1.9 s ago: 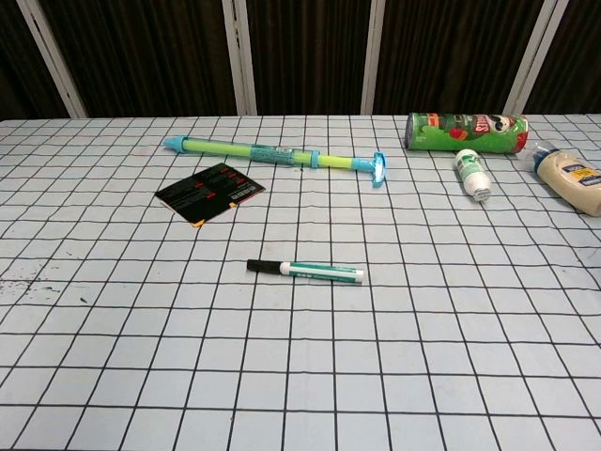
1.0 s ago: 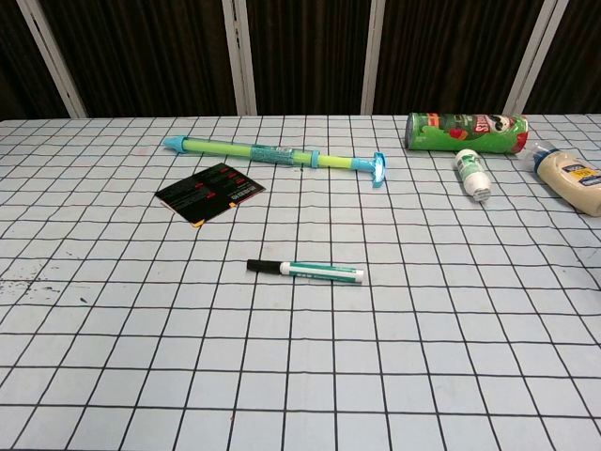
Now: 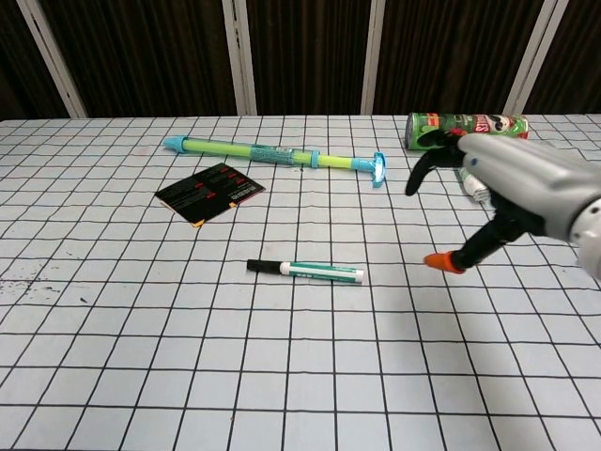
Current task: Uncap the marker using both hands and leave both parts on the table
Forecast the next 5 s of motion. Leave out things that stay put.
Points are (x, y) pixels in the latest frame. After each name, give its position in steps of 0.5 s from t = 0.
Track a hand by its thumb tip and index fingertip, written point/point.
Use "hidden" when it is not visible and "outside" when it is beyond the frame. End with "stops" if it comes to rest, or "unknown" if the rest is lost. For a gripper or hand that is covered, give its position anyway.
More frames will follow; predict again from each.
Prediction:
green and white marker body: (319, 272) (319, 272) (319, 272) (319, 272) (321, 272) (320, 275) (320, 275) (318, 277) (322, 256) (327, 219) (314, 186)
black marker cap: (264, 267) (264, 267) (264, 267) (264, 267) (266, 268) (265, 270) (264, 271) (260, 282) (262, 259) (260, 221) (237, 189)
right robot hand: (427, 260)/(409, 193) (358, 269)/(351, 217) (324, 279)/(325, 243) (330, 274)/(331, 254) (334, 272)/(334, 259) (337, 280)/(337, 266) (337, 282)/(338, 267) (336, 285)/(334, 268) (340, 266)/(340, 248) (347, 231)/(347, 211) (335, 197)/(336, 176)

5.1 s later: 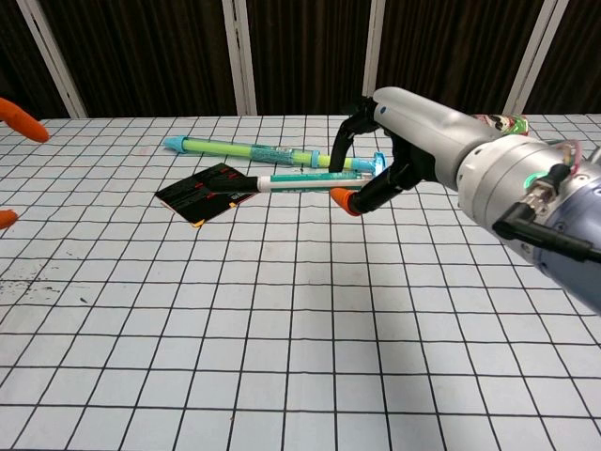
green and white marker body: (313, 181) (267, 175) (240, 176) (244, 178) (247, 176) (246, 175) (250, 176) (250, 176) (251, 176) (273, 179) (310, 208)
black marker cap: (234, 185) (182, 179) (156, 180) (163, 185) (166, 182) (165, 184) (170, 186) (169, 186) (162, 181) (129, 189) (85, 222)
left robot hand: (14, 216)/(45, 137) (125, 219)/(146, 148) (162, 206)/(174, 152) (174, 196)/(180, 161) (170, 200)/(177, 166) (172, 199)/(177, 167) (168, 201)/(171, 171) (166, 200)/(168, 173) (157, 194)/(157, 170) (122, 202)/(122, 178) (79, 235)/(79, 212)
right robot hand: (333, 193)/(334, 171) (290, 186)/(292, 163) (267, 187)/(269, 163) (267, 189)/(271, 166) (269, 184)/(274, 163) (268, 183)/(273, 161) (271, 183)/(277, 162) (272, 184)/(277, 163) (277, 185)/(283, 163) (300, 188)/(306, 168) (335, 217)/(340, 199)

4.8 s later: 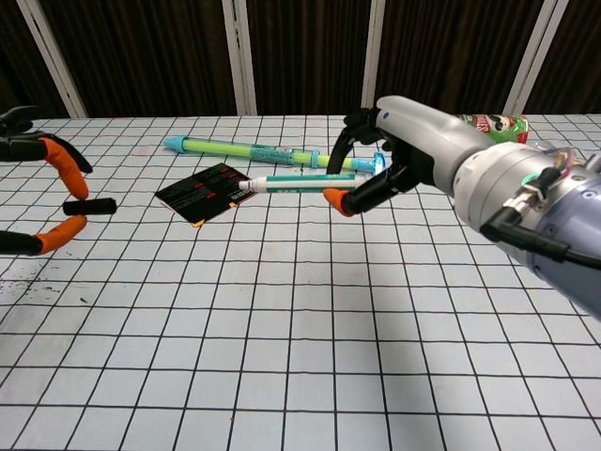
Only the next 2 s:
green and white marker body: (301, 183) (323, 246) (311, 280) stops
black marker cap: (89, 207) (80, 245) (119, 253) (122, 247) (125, 242)
left robot hand: (83, 220)/(83, 195) (72, 256)/(73, 236) (92, 263)/(100, 155) outside outside
right robot hand: (327, 193)/(332, 174) (347, 254)/(350, 237) (344, 292)/(353, 196) outside outside

